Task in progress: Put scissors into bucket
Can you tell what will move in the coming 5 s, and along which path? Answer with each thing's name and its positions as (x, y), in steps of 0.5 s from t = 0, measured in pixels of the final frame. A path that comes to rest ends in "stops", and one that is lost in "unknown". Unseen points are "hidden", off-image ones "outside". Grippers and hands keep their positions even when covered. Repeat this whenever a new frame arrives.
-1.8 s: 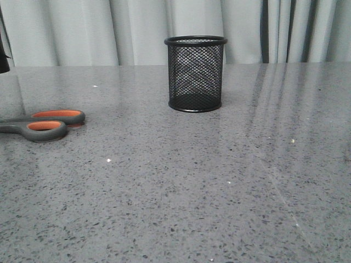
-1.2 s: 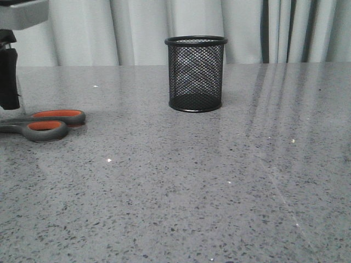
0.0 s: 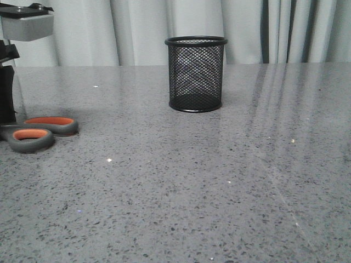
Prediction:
grey and orange scissors: (27, 132) (29, 81) (30, 39) hidden hidden hidden hidden hidden hidden hidden hidden

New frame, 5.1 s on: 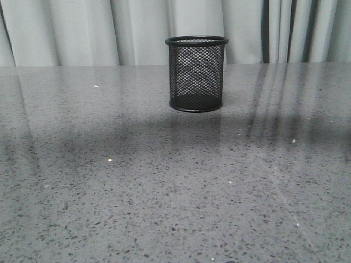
grey and orange scissors: hidden hidden hidden (220, 10) (219, 18) (227, 33) (210, 41) stops
black mesh bucket: (196, 75) (196, 75) (196, 75) (196, 75) (197, 74) (203, 70) (193, 73) stops

